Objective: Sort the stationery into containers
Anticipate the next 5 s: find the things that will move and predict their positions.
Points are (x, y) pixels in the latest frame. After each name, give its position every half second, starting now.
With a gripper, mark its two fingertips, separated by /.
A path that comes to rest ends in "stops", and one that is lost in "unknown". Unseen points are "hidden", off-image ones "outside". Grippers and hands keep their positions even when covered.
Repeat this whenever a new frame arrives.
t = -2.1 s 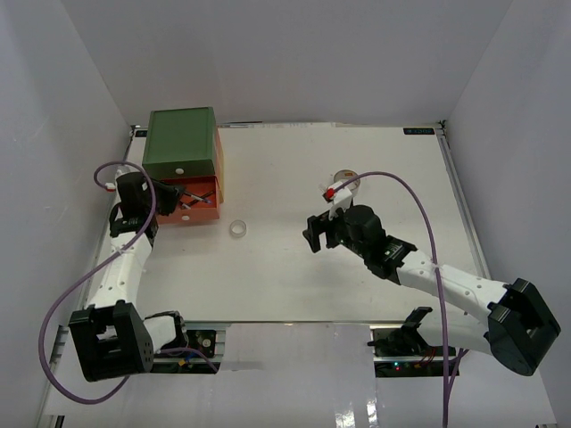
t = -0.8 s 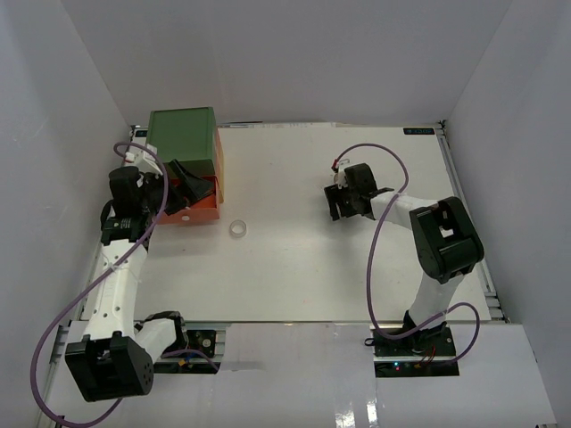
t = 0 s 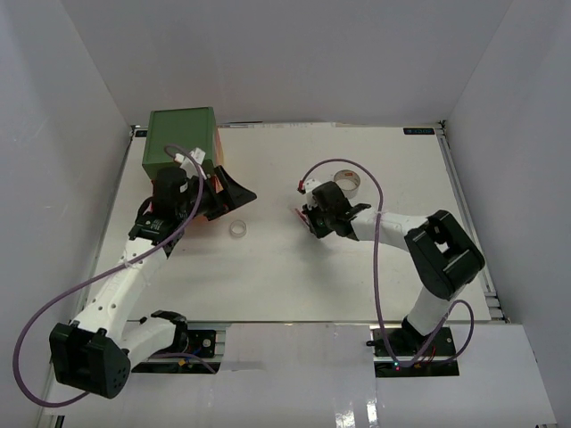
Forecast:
red pen: (304, 220) (279, 224) (277, 223) (272, 219) (211, 192) (191, 197) (185, 200) (185, 201) (185, 199) hidden hidden
orange drawer: (186, 200) (186, 200) (186, 200) (186, 200) (186, 200) (186, 200) (186, 200) (186, 200) (186, 198) (186, 193) (186, 187)
robot's left gripper: (237, 204)/(255, 195) (261, 214)/(279, 205) (272, 214)/(275, 212) (270, 209)/(271, 209) (202, 185)/(203, 184) (184, 197)/(188, 188) (176, 196)/(188, 177) (170, 226)/(188, 211) (173, 225)/(191, 210) (176, 215)/(193, 200) (176, 201)/(191, 186)
robot's right gripper: (311, 229)/(313, 228) (283, 230)/(284, 229) (281, 229)/(283, 228) (276, 234)/(292, 222) (290, 235)/(313, 219) (297, 240)/(320, 224) (299, 243)/(322, 227) (300, 247)/(324, 230) stops

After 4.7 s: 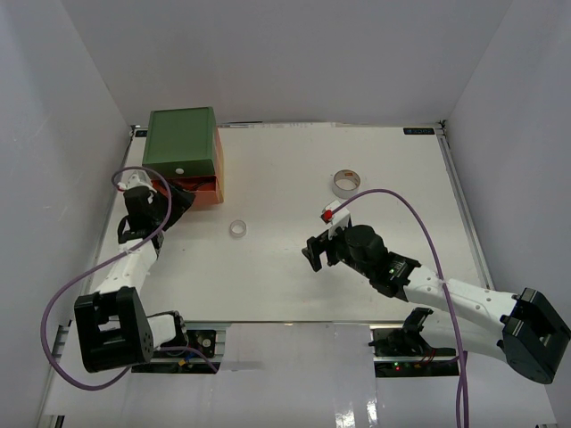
robot's left gripper: (177, 210)/(193, 195) (175, 197)/(190, 181) (176, 191)/(190, 175) (179, 187)/(192, 173) (180, 185)/(194, 173) (181, 182)/(195, 172) (181, 188)/(195, 177) (194, 221)/(203, 205) (194, 222)/(199, 205) (192, 214)/(196, 201) (192, 209)/(195, 199)

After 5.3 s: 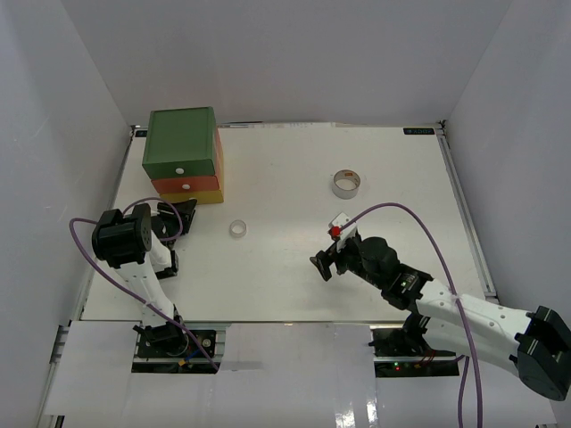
yellow drawer: (193, 195) (193, 195) (193, 195) (193, 196) (193, 199) (192, 206) (191, 209) (191, 210) (190, 211) (190, 213) (190, 216)
robot's left gripper: (192, 208)/(194, 199) (192, 206)/(194, 197) (192, 203)/(193, 195) (192, 200)/(193, 196) (192, 206)/(193, 203) (193, 220)/(194, 217) (192, 224)/(192, 221) (192, 226)/(193, 222) (189, 229)/(190, 226) (189, 234)/(189, 231) (189, 239)/(190, 235)

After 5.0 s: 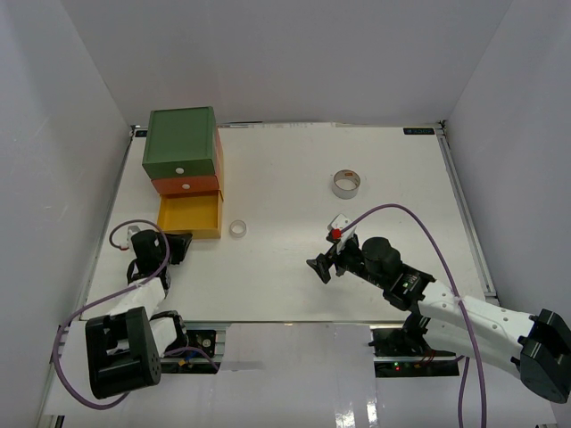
small clear tape roll: (237, 229) (237, 229) (237, 229) (237, 229) (239, 228) (242, 226) (244, 225) hidden (186, 207) (190, 215) (190, 216)
robot's left gripper: (189, 239)/(190, 235) (187, 255)/(192, 238) (184, 220)/(201, 205) (245, 219)/(265, 217) (245, 223)/(260, 222) (248, 222)/(256, 221) (252, 224)/(252, 224) (243, 195)/(244, 195) (194, 201)/(194, 201) (177, 206)/(183, 204) (176, 214)/(189, 208)
robot's right gripper: (307, 260)/(325, 238) (306, 261)/(324, 239) (306, 262)/(324, 240) (308, 262)/(327, 240) (311, 261)/(331, 241) (312, 262)/(331, 241) (311, 262)/(331, 242) (311, 262)/(331, 242) (312, 263)/(332, 242) (313, 261)/(334, 241) (324, 238)/(350, 224)

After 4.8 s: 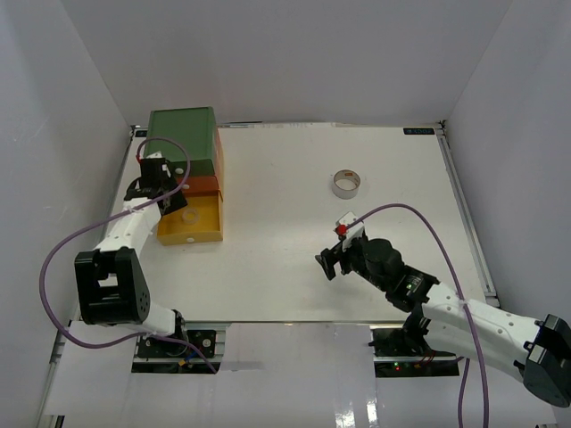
large tape roll: (346, 184) (346, 184) (346, 184) (345, 191) (317, 218) (282, 249) (278, 252) hidden (275, 257) hidden (202, 209)
robot's left gripper: (173, 207)/(182, 203) (181, 215)/(201, 206) (194, 217)/(217, 213) (197, 215)/(219, 212) (202, 214)/(224, 212) (220, 218)/(241, 220) (254, 234)/(276, 242) (280, 250)/(297, 261) (288, 259)/(290, 260) (252, 216)/(253, 216) (209, 201)/(211, 201)
robot's right gripper: (316, 255)/(338, 237) (354, 196)/(384, 194) (350, 176)/(378, 179) (356, 189)/(359, 189) (306, 214)/(308, 213) (279, 244)/(288, 236) (304, 225)/(330, 209) (352, 228)/(381, 223) stops

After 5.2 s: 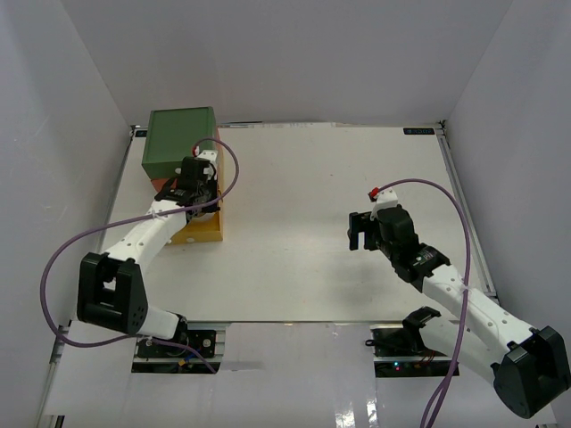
yellow drawer: (191, 218) (192, 218) (192, 218) (192, 217) (193, 214) (192, 211) (192, 206) stops
small clear tape roll: hidden hidden hidden (186, 214) (185, 210) (185, 204) (185, 198) hidden hidden hidden hidden
large tape roll: (202, 209) (203, 217) (203, 217) (203, 216) (202, 210) (202, 205) (202, 198) (201, 195) stops
robot's left gripper: (211, 203)/(215, 203) (206, 203)/(220, 203) (194, 234)/(211, 226) (192, 248)/(202, 238) (189, 236)/(198, 225) (185, 223)/(192, 212) (188, 211)/(196, 202) (192, 201)/(202, 194) (192, 194)/(203, 189) (187, 210)/(192, 205) (188, 220)/(192, 213)
robot's right gripper: (349, 231)/(377, 226) (348, 232)/(376, 226) (346, 232)/(373, 226) (344, 233)/(371, 226) (342, 234)/(369, 227) (341, 234)/(368, 227) (340, 236)/(366, 228) stops

